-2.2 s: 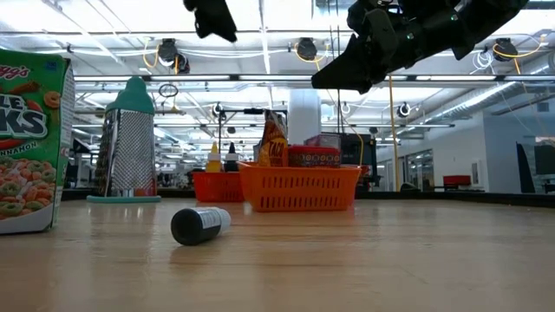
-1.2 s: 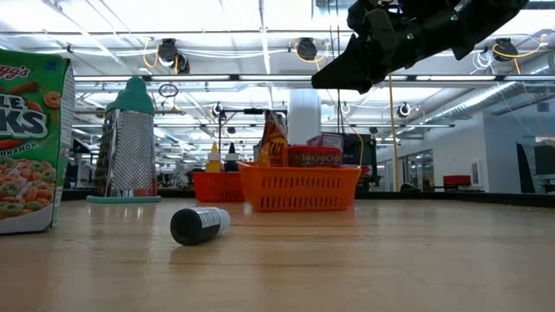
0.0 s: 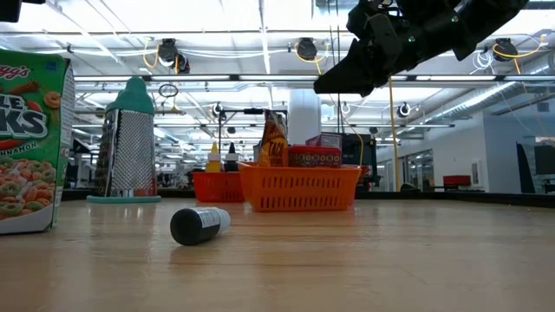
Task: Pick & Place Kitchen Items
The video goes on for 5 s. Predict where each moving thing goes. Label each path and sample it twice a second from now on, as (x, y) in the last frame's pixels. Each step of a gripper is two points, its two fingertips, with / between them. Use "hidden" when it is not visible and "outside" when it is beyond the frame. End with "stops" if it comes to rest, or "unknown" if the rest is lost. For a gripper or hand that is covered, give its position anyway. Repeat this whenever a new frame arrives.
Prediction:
green Apple Jacks cereal box: (31, 141) (31, 141) (34, 142) (44, 126) (76, 93) (163, 101) (232, 106) (264, 116) (274, 133) hidden hidden
robot's left gripper: (4, 18)/outside (6, 53)/outside (10, 98)/outside (11, 83)/(11, 82) (76, 50)/(76, 50) (163, 70)/(163, 70) (225, 84)/(225, 84) (254, 94)/(254, 94) (267, 124)/(267, 124) (267, 133)/(268, 135) (265, 129)/(265, 135)

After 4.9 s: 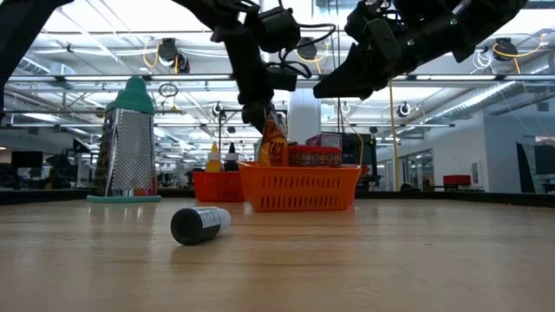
robot's left gripper: (266, 130)/(267, 136) (256, 105)/(258, 109) (214, 67)/(215, 63) (167, 8)/outside outside (22, 4)/outside outside outside outside outside outside

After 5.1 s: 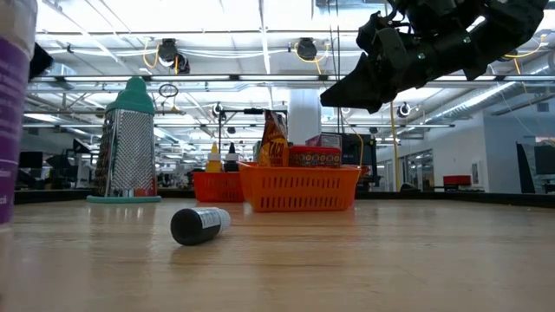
spice jar with purple label: (9, 130) (42, 140) (114, 91) (180, 63) (219, 109) (238, 116) (253, 119) (264, 124) (267, 138) (267, 150) (260, 158)
robot's left gripper: outside (79, 179)/outside (145, 144)/(116, 122) (208, 84)/(206, 67) (229, 130)/(236, 129) (241, 134)/(249, 135) (261, 129)/(270, 128) (273, 138)/(283, 135) (270, 151)/(284, 148) (266, 152)/(286, 152) (258, 132)/(276, 132)

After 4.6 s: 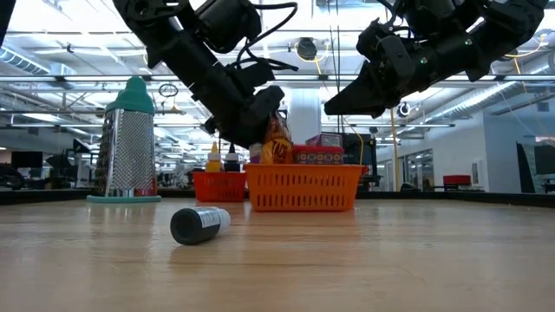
spice jar with purple label: (266, 151) (259, 159) hidden hidden hidden hidden hidden hidden hidden hidden hidden
small black bottle with white cap: (199, 225) (199, 225) (199, 225) (199, 225) (199, 225) (199, 225) (199, 224) (199, 219) (200, 160) (209, 109) (218, 91)
robot's left gripper: (266, 153)/(286, 152) (252, 129)/(268, 129) (223, 104)/(232, 91) (214, 123)/(221, 100) (212, 178)/(228, 153) (217, 229)/(244, 208) (185, 253)/(200, 258) (185, 255)/(186, 258) (192, 170)/(193, 170) (218, 104)/(221, 104) (224, 100)/(227, 100)
robot's right gripper: (327, 108)/(327, 111) (327, 108)/(327, 111) (328, 109)/(328, 112) (327, 107)/(327, 111) (327, 107)/(327, 111) (328, 108)/(328, 112) (329, 111)/(329, 115) (330, 113)/(330, 116) (332, 117)/(332, 120) stops

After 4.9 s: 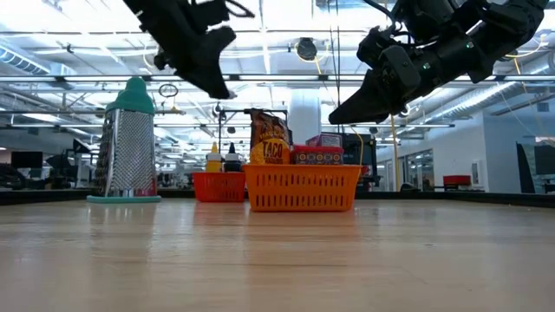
small black bottle with white cap: (219, 89) (218, 99) (217, 109) (221, 127) (222, 131) hidden hidden hidden hidden hidden hidden
robot's left gripper: (224, 97)/(227, 97) (217, 116)/(221, 116) (221, 117)/(225, 117) (223, 137)/(227, 137) (225, 137)/(230, 137) (224, 138)/(233, 138) (233, 139)/(245, 137) (244, 139)/(253, 136) (220, 116)/(226, 110) (142, 93)/(129, 77) outside

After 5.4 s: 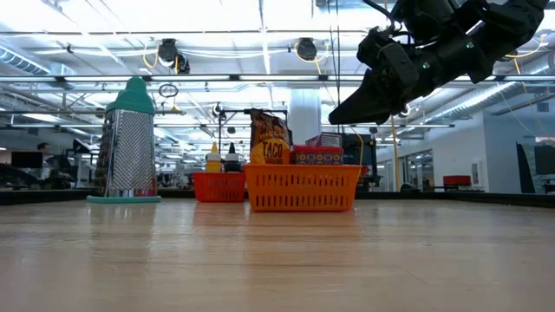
robot's left gripper: outside outside outside outside outside outside outside (50, 159)/(43, 158) (183, 111)/(183, 109) (214, 83)/(216, 82) (224, 94)/(226, 93)
robot's right gripper: (332, 117)/(332, 121) (332, 117)/(332, 121) (332, 117)/(332, 121) (332, 117)/(332, 121) (332, 117)/(332, 121) (332, 117)/(332, 121) (334, 121)/(334, 124) (334, 121)/(334, 124) (342, 116)/(342, 120) (344, 113)/(343, 115) (374, 97)/(374, 98)

